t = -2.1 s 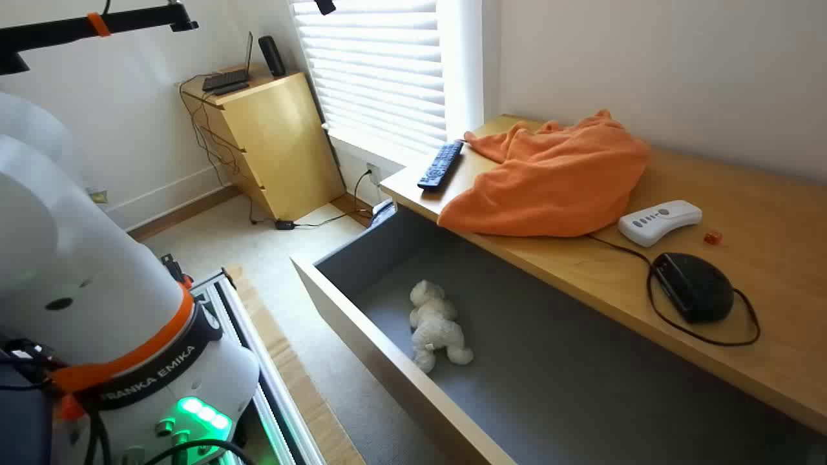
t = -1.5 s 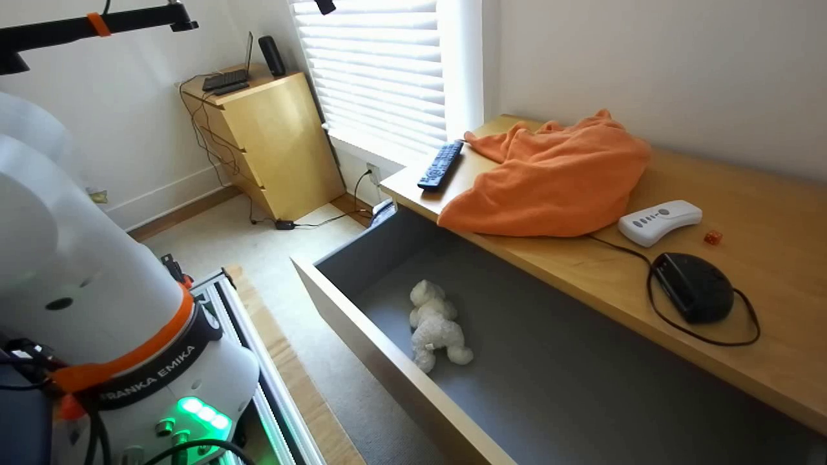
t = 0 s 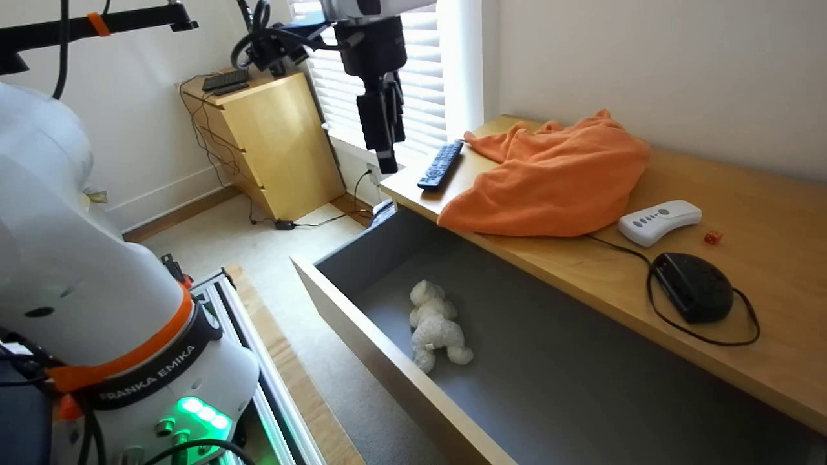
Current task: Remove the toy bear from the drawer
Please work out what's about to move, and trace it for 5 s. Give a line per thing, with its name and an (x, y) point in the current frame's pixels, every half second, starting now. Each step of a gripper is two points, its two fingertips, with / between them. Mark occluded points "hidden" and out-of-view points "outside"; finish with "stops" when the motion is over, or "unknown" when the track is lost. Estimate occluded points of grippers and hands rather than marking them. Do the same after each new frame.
gripper: (390, 171)/(397, 143) (410, 204)/(425, 173) (410, 204)/(427, 174) (405, 232)/(427, 201) (401, 283)/(436, 255) (396, 304)/(432, 279) (395, 309)/(431, 283) (400, 311)/(435, 286) (409, 324)/(443, 301) (413, 333)/(447, 311) (430, 334)/(448, 322)

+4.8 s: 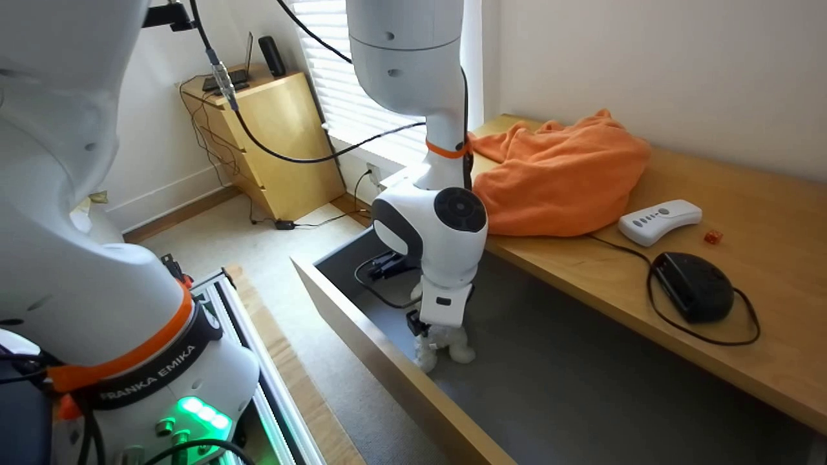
white toy bear: (437, 324) (440, 323) (446, 302) (433, 277) (428, 242) (503, 171) (614, 145) (713, 169) (783, 209) (798, 250) (801, 258)
gripper: (422, 333)/(448, 316) (434, 332)/(442, 327) (442, 309)/(446, 306) (431, 279)/(435, 276) (425, 246)/(429, 243) (502, 157)/(509, 154) (602, 130)/(609, 127) (704, 143)/(713, 140) (805, 191)/(817, 189) (777, 238)/(814, 233) (679, 184)/(749, 157)

